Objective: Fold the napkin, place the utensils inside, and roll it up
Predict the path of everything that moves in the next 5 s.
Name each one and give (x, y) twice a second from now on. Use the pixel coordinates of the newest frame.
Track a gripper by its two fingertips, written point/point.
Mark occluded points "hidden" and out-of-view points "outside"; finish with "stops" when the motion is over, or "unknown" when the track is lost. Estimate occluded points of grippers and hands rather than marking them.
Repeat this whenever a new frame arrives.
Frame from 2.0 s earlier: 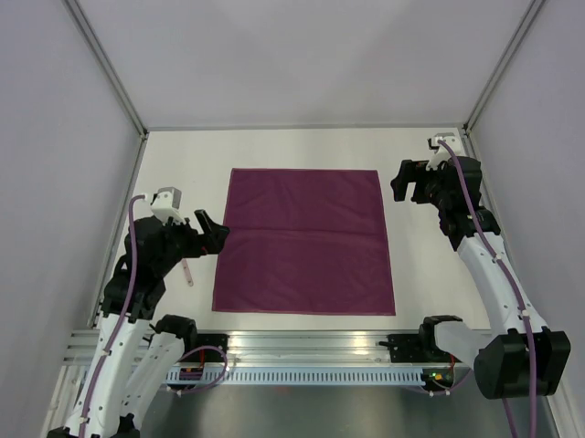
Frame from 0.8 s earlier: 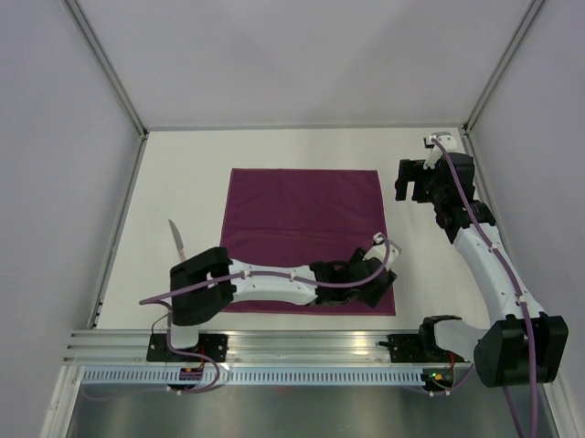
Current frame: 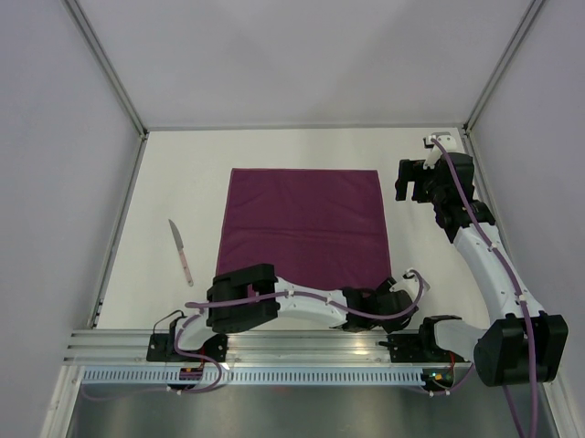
purple cloth napkin: (304, 243) (307, 245) (306, 244) (298, 237) (289, 231) (282, 226) (278, 223) (276, 221) (276, 220) stops
robot's left gripper: (386, 302)/(398, 316) (393, 306)/(394, 308) (392, 306)/(392, 306) (368, 257)/(368, 257) (310, 206)/(310, 206) (280, 186)/(280, 186) (268, 179)/(268, 179) (259, 172)/(259, 172) (254, 172)/(254, 172) (250, 170)/(250, 170) (249, 165)/(249, 165)

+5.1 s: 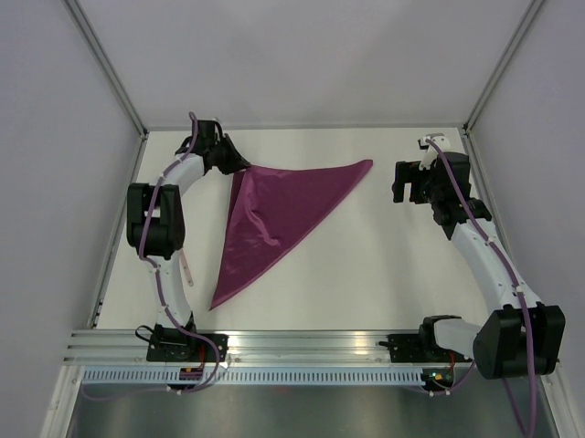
knife with pink handle: (181, 252) (181, 252) (181, 252) (181, 252) (181, 252) (181, 252) (181, 245) (180, 239) (217, 191) (287, 205) (303, 225)
robot's left gripper: (249, 165)/(249, 165) (248, 170)/(248, 170) (222, 173)/(237, 162) (183, 225)/(200, 210) (171, 250)/(183, 238) (180, 261)/(189, 253) (185, 258)/(187, 256) (183, 244)/(183, 244) (224, 194)/(224, 194) (290, 220)/(290, 220) (299, 231)/(299, 231)
robot's right gripper: (394, 186)/(425, 183) (394, 186)/(425, 183) (393, 187)/(424, 183) (388, 192)/(418, 188) (385, 197)/(413, 193) stops

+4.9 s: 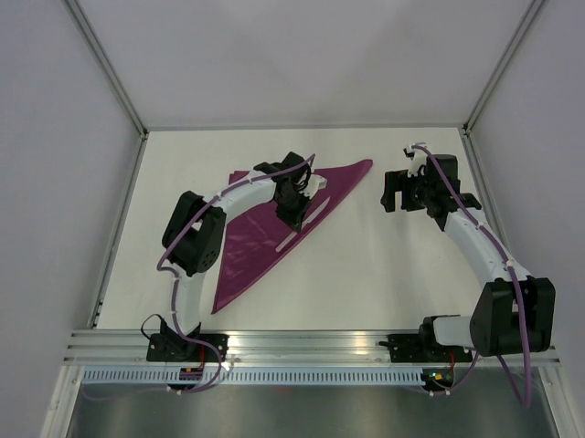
robot's left gripper: (298, 231)/(298, 231) (299, 235)/(299, 235) (298, 237)/(298, 237) (295, 232)/(303, 237) (261, 173)/(278, 177) (170, 180)/(193, 176) (154, 201)/(176, 196) (156, 204)/(178, 198) (160, 206)/(182, 201) (163, 208)/(185, 203) (165, 209)/(187, 204)
robot's right gripper: (382, 200)/(411, 195) (382, 201)/(410, 196) (382, 201)/(410, 196) (382, 201)/(410, 196) (349, 210)/(373, 193) (260, 287)/(266, 257) (239, 316)/(239, 293) (225, 318)/(225, 297) (222, 313)/(222, 301) (222, 303)/(222, 303) (223, 300)/(223, 300)

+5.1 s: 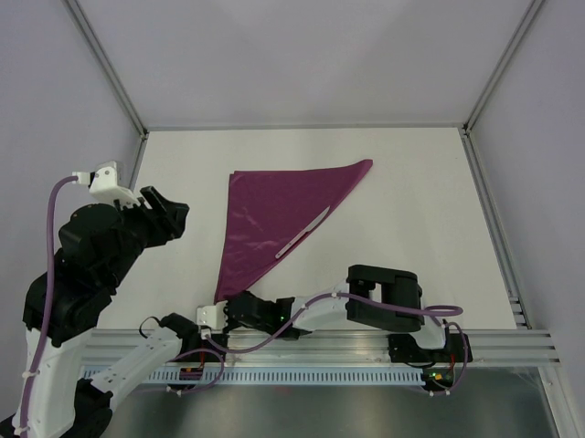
purple cloth napkin: (274, 218) (274, 218) (274, 217) (274, 217) (276, 216) (278, 211) (281, 208) (283, 206) stops
robot's left gripper: (166, 209)/(187, 204) (167, 208)/(189, 203) (169, 208)/(191, 203) (172, 209)/(194, 204) (176, 207)/(197, 202) (190, 198)/(211, 194) (211, 194)/(231, 191) (234, 202)/(252, 200) (248, 209)/(265, 207) (255, 215)/(271, 213) (258, 218)/(274, 216)
robot's right gripper: (223, 300)/(223, 300) (220, 311)/(219, 291) (215, 312)/(215, 290) (216, 304)/(216, 297) (220, 290)/(220, 286) (238, 233)/(239, 230) (283, 213)/(284, 211) (300, 211)/(302, 209) (308, 208)/(310, 206) (313, 206)/(314, 204) (316, 209)/(323, 201)

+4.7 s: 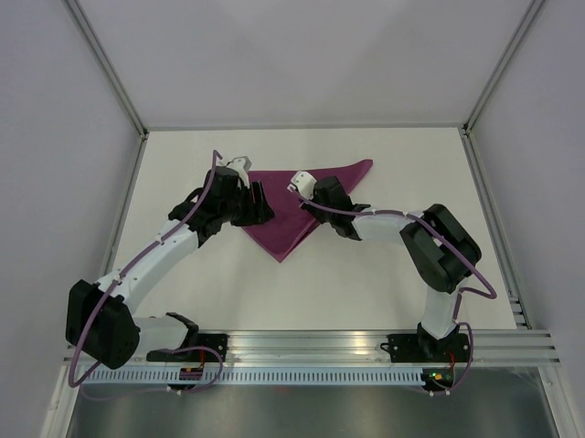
purple cloth napkin: (284, 203) (284, 203) (284, 203) (284, 203) (284, 203) (284, 203) (282, 204) (278, 207) (276, 209) stops
robot's left gripper: (257, 216)/(273, 214) (260, 218)/(276, 216) (263, 217)/(279, 216) (263, 218)/(279, 217) (263, 218)/(279, 217) (263, 219)/(279, 217) (259, 218)/(274, 216) (246, 206)/(261, 201) (243, 211)/(258, 205) stops
robot's right gripper: (314, 205)/(316, 203) (317, 200)/(328, 190) (361, 163)/(376, 163) (359, 169)/(375, 175) (361, 166)/(367, 169) (364, 169)/(364, 169) (336, 162)/(337, 162) (299, 202)/(300, 202) (291, 224)/(292, 223) (285, 234)/(285, 233) (283, 241)/(284, 239)

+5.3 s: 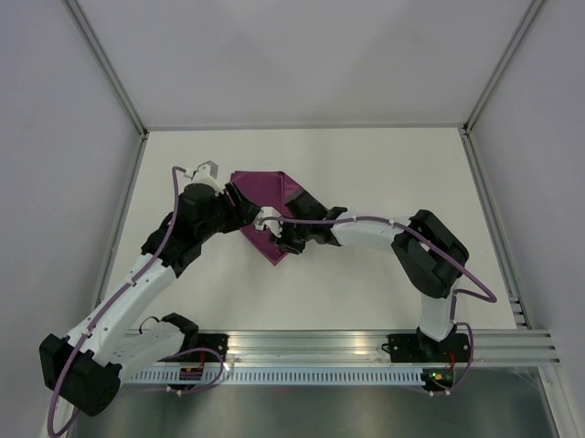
purple cloth napkin: (273, 212) (273, 212) (273, 212) (273, 212) (279, 210) (289, 208) (297, 206) stops
robot's left gripper: (243, 213)/(259, 207) (239, 209)/(255, 202) (229, 226)/(234, 222) (236, 239)/(236, 239) (242, 223)/(242, 223) (251, 209)/(251, 209) (260, 201)/(262, 200) (237, 191)/(250, 184) (241, 159)/(256, 155) (233, 164)/(249, 161) (233, 170)/(249, 167)
robot's right gripper: (280, 250)/(281, 244) (280, 259)/(282, 249) (308, 192)/(315, 181) (323, 194)/(328, 189) (329, 203)/(334, 198) (334, 219)/(338, 214) (342, 234)/(346, 230) (348, 225)/(358, 212) (318, 234)/(323, 213) (314, 250)/(315, 229) (302, 249)/(302, 230)

